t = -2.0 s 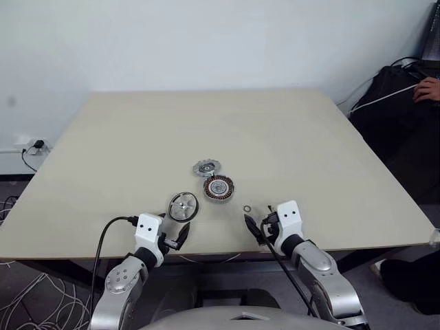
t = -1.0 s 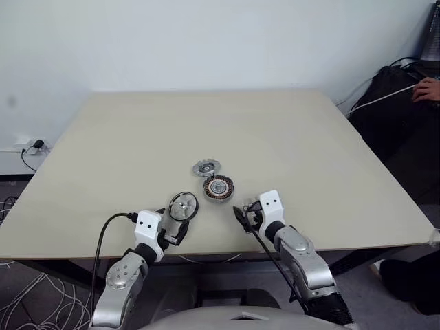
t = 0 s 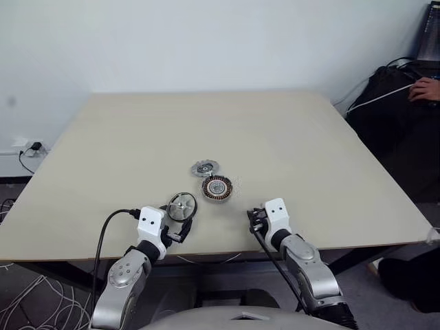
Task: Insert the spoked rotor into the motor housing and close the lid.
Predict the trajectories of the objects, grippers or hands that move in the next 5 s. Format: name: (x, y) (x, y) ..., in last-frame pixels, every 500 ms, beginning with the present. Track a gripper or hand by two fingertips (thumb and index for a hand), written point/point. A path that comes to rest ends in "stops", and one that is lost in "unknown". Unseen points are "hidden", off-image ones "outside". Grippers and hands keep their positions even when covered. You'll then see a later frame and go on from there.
right gripper: (247, 210)/(252, 209) (235, 199)/(238, 197) (222, 193)/(225, 191) (209, 187)/(212, 185) (207, 185)/(211, 183) (205, 181)/(209, 179) (204, 184)/(208, 182) (205, 186)/(209, 184) (213, 188)/(217, 186) (207, 184)/(210, 182) (204, 184)/(208, 182)
human hand: (417, 83)/(409, 90) outside outside outside (434, 73)/(426, 85) (433, 73)/(426, 85) (432, 73)/(426, 86) (426, 72)/(423, 85) (425, 73)/(424, 86) (412, 77)/(404, 85) (405, 82)/(396, 91)

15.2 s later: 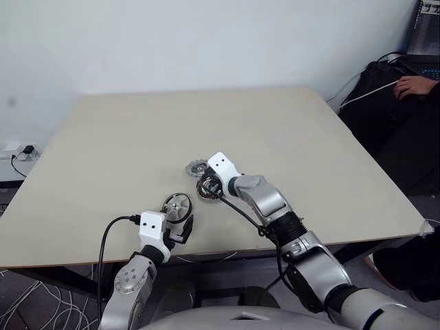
spoked rotor: (177, 208) (177, 208) (177, 208) (178, 207) (178, 207) (179, 206) (182, 205) (187, 204) (188, 204) (186, 204) (181, 187)
left gripper: (167, 208)/(193, 214) (167, 208)/(193, 214) (167, 208)/(193, 214) (162, 211)/(188, 214) (157, 214)/(181, 212) (159, 211)/(181, 205) (163, 208)/(182, 199) (168, 207)/(184, 196) (177, 205)/(183, 197) (177, 202)/(180, 196) (171, 186)/(173, 181)
right gripper: (206, 182)/(210, 179) (204, 183)/(209, 180) (205, 183)/(210, 179) (209, 182)/(214, 179) (218, 187)/(222, 185) (224, 196)/(228, 194) (227, 194)/(230, 192) stops
human hand: (401, 81)/(393, 91) (401, 81)/(393, 91) (401, 81)/(393, 91) (405, 81)/(397, 91) (411, 81)/(404, 91) outside outside outside outside outside outside

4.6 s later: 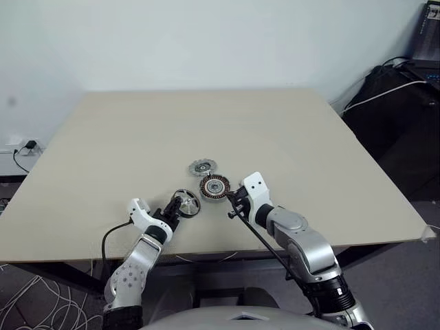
spoked rotor: (186, 204) (180, 183) (202, 187) (211, 186) (228, 165) (229, 167) (227, 178) (225, 180) (224, 179) (224, 182) (227, 186)
silver motor lid: (202, 167) (206, 166) (204, 166) (205, 166) (205, 166) (206, 166) (206, 166) (207, 166) (208, 166) (211, 166) (212, 167)
left gripper: (177, 201)/(179, 196) (169, 182)/(171, 177) (191, 186)/(194, 181) (201, 184)/(203, 180) (218, 163)/(220, 158) (219, 164)/(221, 159) (218, 174)/(220, 170) (216, 175)/(218, 170) (214, 172)/(215, 167) (201, 184)/(207, 180) (186, 200)/(198, 202)
right gripper: (226, 193)/(230, 191) (228, 194)/(231, 192) (230, 206)/(233, 204) (233, 213)/(235, 211) (234, 216)/(237, 215) (236, 217)/(238, 215) (236, 216)/(239, 214) (236, 215)/(239, 213) (236, 214)/(239, 212) (235, 211)/(238, 209) (235, 207)/(238, 205)

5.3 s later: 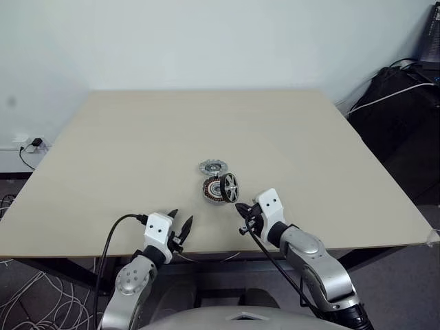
spoked rotor: (229, 188) (229, 187) (228, 187) (228, 187) (227, 187) (229, 183) (229, 178) (219, 181) (217, 184) (217, 184) (215, 188)
left gripper: (178, 209)/(193, 215) (186, 211)/(195, 215) (190, 211)/(195, 213) stops
right gripper: (235, 205)/(238, 203) (234, 203)/(239, 199) (234, 200)/(240, 195) (233, 197)/(241, 191) (232, 196)/(238, 190) (234, 192)/(238, 187) (234, 186)/(237, 182) (225, 187)/(227, 182) (223, 188)/(225, 183) (224, 189)/(226, 182) (224, 193)/(226, 177)

